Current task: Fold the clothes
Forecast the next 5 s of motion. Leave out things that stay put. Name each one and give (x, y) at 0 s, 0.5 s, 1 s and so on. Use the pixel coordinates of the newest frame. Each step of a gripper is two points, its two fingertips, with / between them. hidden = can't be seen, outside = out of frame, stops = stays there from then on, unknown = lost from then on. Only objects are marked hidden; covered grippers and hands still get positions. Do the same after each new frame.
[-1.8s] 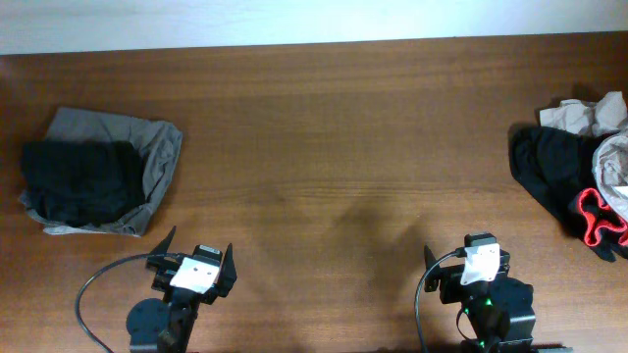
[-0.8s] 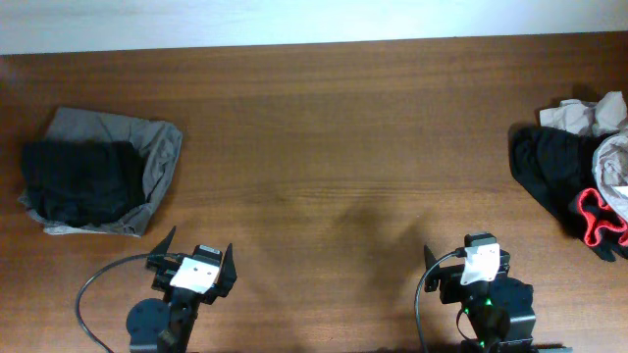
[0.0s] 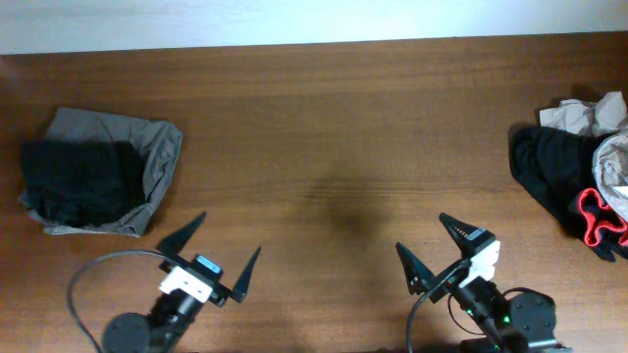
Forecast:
black leggings with red waistband: (571, 187) (571, 187) (571, 187) (571, 187) (571, 186) (551, 173) (515, 158) (478, 172) (439, 187) (411, 185) (404, 182)
robot's left gripper: (208, 216)/(262, 250) (201, 133)/(254, 156) (216, 123)/(262, 141) (214, 136)/(265, 153) (215, 136)/(267, 154) (215, 137)/(266, 154) (215, 137)/(266, 154) (209, 140)/(261, 156) (182, 125)/(242, 141) stops
robot's right gripper: (401, 244)/(441, 216) (423, 190)/(470, 181) (472, 148)/(518, 170) (573, 185)/(597, 221) (585, 196)/(586, 197) (563, 132)/(564, 132) (477, 86)/(477, 86) (386, 101)/(387, 101) (292, 126)/(294, 126) (323, 137)/(358, 135) (353, 168)/(390, 160)

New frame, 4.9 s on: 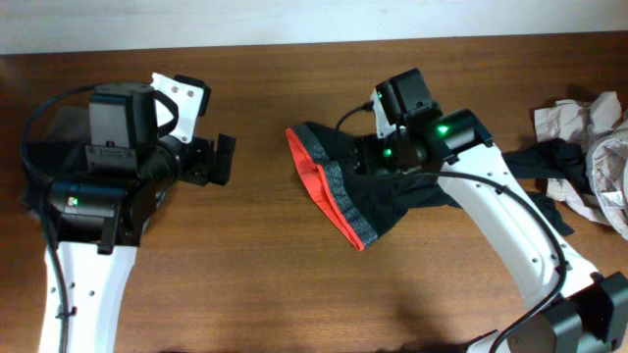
black leggings with red waistband: (404, 182) (404, 182) (404, 183) (404, 184) (364, 213) (357, 219) stops
robot's left gripper: (178, 125)/(238, 140) (193, 120)/(247, 133) (193, 119)/(247, 131) (192, 118)/(246, 130) (184, 117)/(240, 128) (180, 115)/(237, 127) (180, 115)/(237, 127) (205, 134)/(245, 141) (228, 160)/(250, 164) (231, 167)/(253, 170) (233, 173)/(254, 176)
robot's right gripper: (353, 160)/(391, 153) (352, 232)/(384, 218) (356, 241)/(383, 228) (370, 249)/(371, 249) (273, 249)/(274, 249) (255, 267)/(269, 250) (264, 263)/(285, 237) (348, 186)/(387, 178) (467, 172)/(501, 189) (475, 199)/(504, 217) (489, 221)/(490, 221)

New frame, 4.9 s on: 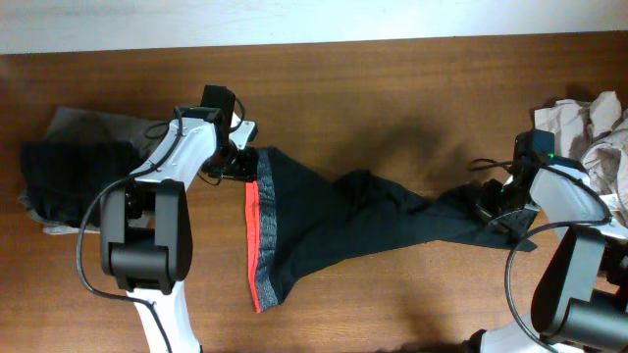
black leggings with red waistband: (357, 219) (361, 218) (368, 218) (371, 215) (374, 216) (376, 217) stops
robot's right gripper: (486, 220)/(490, 222) (537, 192)/(537, 192) (584, 172)/(585, 172) (599, 134)/(599, 134) (558, 176)/(558, 176) (562, 152)/(562, 152) (593, 177)/(599, 182) (570, 153)/(609, 189) (535, 190)/(558, 220) (531, 204)/(541, 231) (531, 213)/(531, 214)

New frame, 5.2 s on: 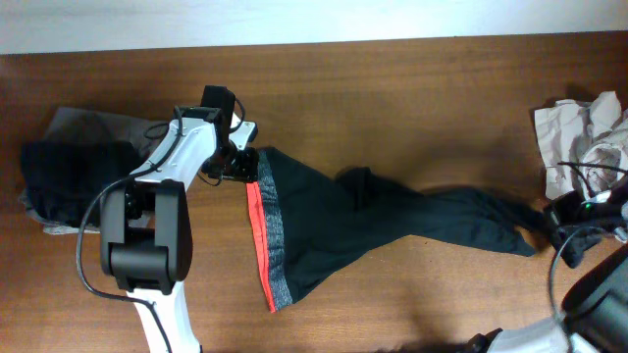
robot's left gripper: (233, 174)/(254, 177) (234, 174)/(255, 177) (234, 174)/(256, 177) (233, 174)/(255, 176) (231, 162)/(251, 164) (175, 124)/(220, 127) (201, 163)/(249, 164) (246, 205)/(284, 208) (258, 212)/(294, 220) (264, 222)/(297, 229) (267, 221)/(298, 228)
robot's right gripper: (536, 226)/(536, 227) (571, 232)/(572, 233) (584, 252)/(585, 253) (576, 217)/(588, 229) (521, 193)/(541, 215) (513, 167)/(535, 188) stops

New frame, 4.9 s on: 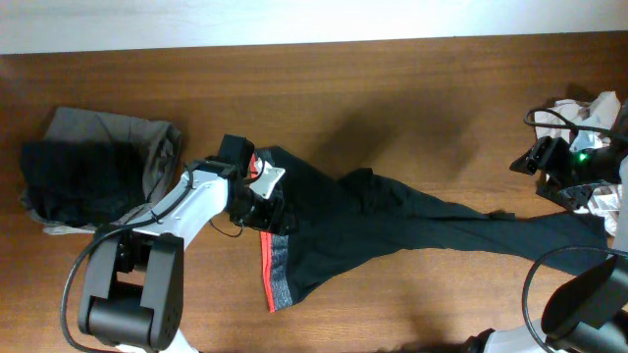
black leggings with red waistband: (382, 226) (382, 226) (382, 226) (378, 224) (362, 215) (345, 206) (335, 201) (335, 201) (334, 201) (331, 197) (319, 189)
robot's left gripper: (269, 221)/(299, 228) (267, 219)/(298, 226) (276, 217)/(307, 226) (275, 218)/(302, 226) (286, 222)/(286, 222) (233, 147)/(233, 147) (221, 148)/(221, 148) (219, 148)/(219, 148) (219, 148)/(219, 148) (219, 147)/(219, 147) (216, 132)/(216, 132)
robot's right gripper: (511, 167)/(536, 190) (511, 166)/(536, 190) (511, 166)/(536, 190) (511, 167)/(536, 191) (511, 167)/(536, 191) (512, 168)/(538, 192) (503, 191)/(530, 216) (477, 235)/(502, 265) (474, 249)/(498, 281) (492, 253)/(493, 254) (517, 219)/(518, 219)

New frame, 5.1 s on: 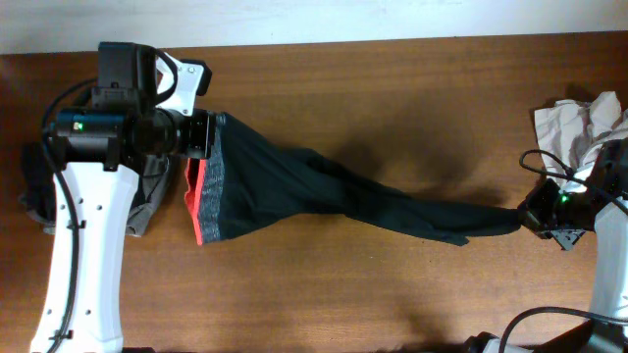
black leggings with red waistband: (317, 187) (314, 167) (307, 171) (288, 195) (294, 198) (308, 183) (313, 171) (313, 169) (313, 155) (311, 140) (308, 142)
robot's left gripper: (215, 127)/(215, 127) (203, 95)/(203, 95) (181, 82)/(181, 82) (137, 134)/(137, 134) (171, 126)/(171, 126) (180, 117)/(180, 117) (158, 108)/(158, 108) (173, 113)/(173, 113) (180, 68)/(180, 68) (192, 51)/(205, 52) (175, 97)/(210, 99)
robot's right gripper: (519, 218)/(519, 218) (536, 170)/(536, 171) (581, 143)/(581, 143) (601, 158)/(601, 159) (607, 155)/(607, 155) (622, 166)/(622, 166) (589, 159)/(589, 159) (579, 159)/(579, 160) (570, 142)/(570, 142) (523, 103)/(539, 116) (493, 118)/(517, 134)

